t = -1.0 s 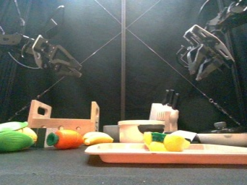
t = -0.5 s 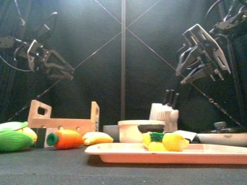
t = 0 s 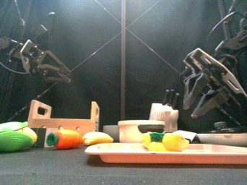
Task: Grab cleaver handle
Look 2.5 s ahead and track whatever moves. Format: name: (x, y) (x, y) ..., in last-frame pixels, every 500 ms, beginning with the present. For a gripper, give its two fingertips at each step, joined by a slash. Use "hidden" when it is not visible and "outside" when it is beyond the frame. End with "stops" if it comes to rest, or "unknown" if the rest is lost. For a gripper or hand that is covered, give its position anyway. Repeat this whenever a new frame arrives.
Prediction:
toy cleaver with black handle: (187, 137) (187, 137) (186, 137) (184, 137) (188, 137) (189, 132)
right gripper: (185, 109)/(193, 117) (181, 129)/(201, 139) (181, 137)/(200, 144) (181, 141)/(195, 144) (190, 140)/(198, 141) (194, 131)/(201, 132)

